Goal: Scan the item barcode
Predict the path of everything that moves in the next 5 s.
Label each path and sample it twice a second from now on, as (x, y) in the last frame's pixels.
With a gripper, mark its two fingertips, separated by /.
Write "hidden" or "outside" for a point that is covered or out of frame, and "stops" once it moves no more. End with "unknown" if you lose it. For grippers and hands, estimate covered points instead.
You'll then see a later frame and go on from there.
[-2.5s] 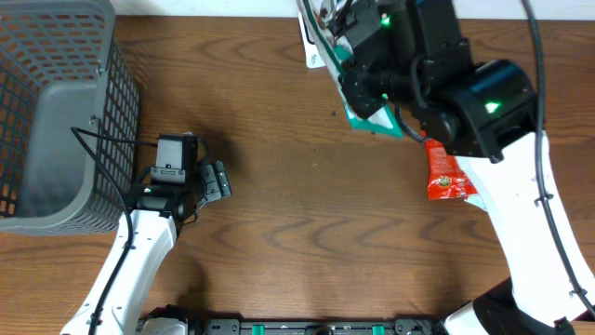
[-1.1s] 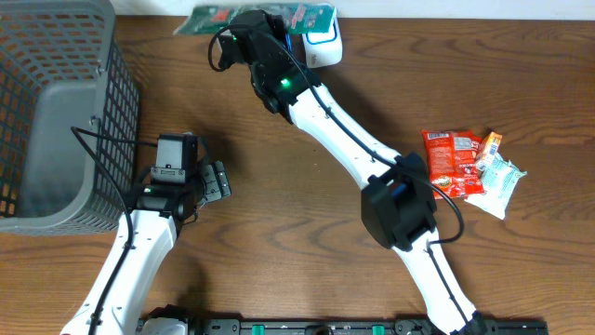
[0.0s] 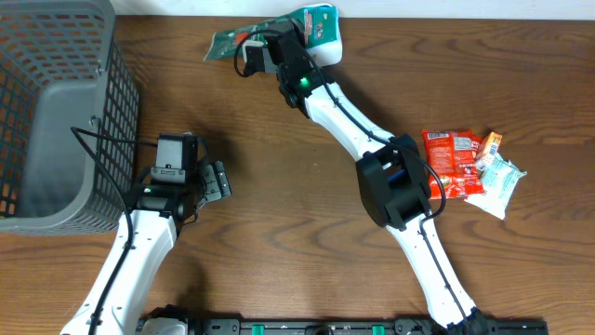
green and white 3M packet: (274, 35) (272, 33) hidden (367, 104) (369, 144) (361, 144) stops
robot's left gripper: (184, 188)/(221, 177) (184, 187)/(221, 177) (184, 187)/(221, 177) (184, 188)/(221, 177) (184, 188)/(221, 177) (184, 188)/(221, 177) (184, 188)/(221, 177) (184, 188)/(221, 177) (184, 188)/(221, 177) (183, 186)/(221, 176) (164, 174)/(205, 163)
robot's right gripper: (289, 40)/(289, 40) (286, 35)/(286, 35) (330, 21)/(330, 21) (374, 110)/(374, 110) (371, 151)/(393, 151) (367, 155)/(409, 154) stops

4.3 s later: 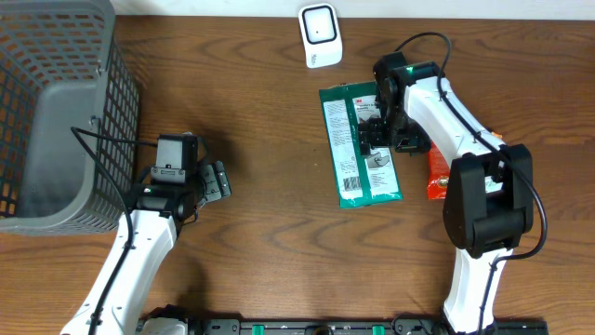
robot's left gripper: (184, 188)/(221, 177) (177, 176)/(216, 165) (150, 198)/(194, 189) (134, 237)/(178, 229) (121, 186)/(166, 184) (148, 174)/(187, 175) (167, 190)/(205, 186) stops

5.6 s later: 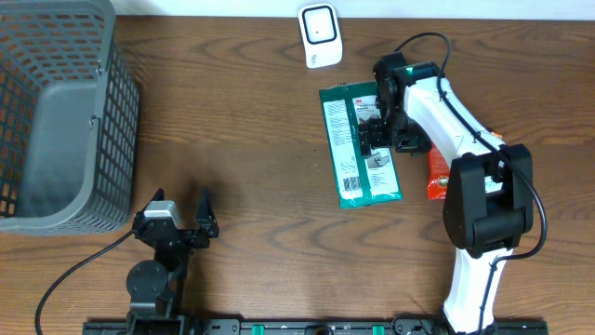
robot's right gripper: (367, 155)/(410, 154) (367, 155)/(409, 154) (362, 150)/(405, 147) (342, 136)/(393, 124) (404, 127)/(466, 118) (463, 186)/(526, 188) (466, 187)/(522, 190) (464, 178)/(520, 176) (435, 183)/(484, 184) (421, 193)/(470, 188) (420, 193)/(470, 188)

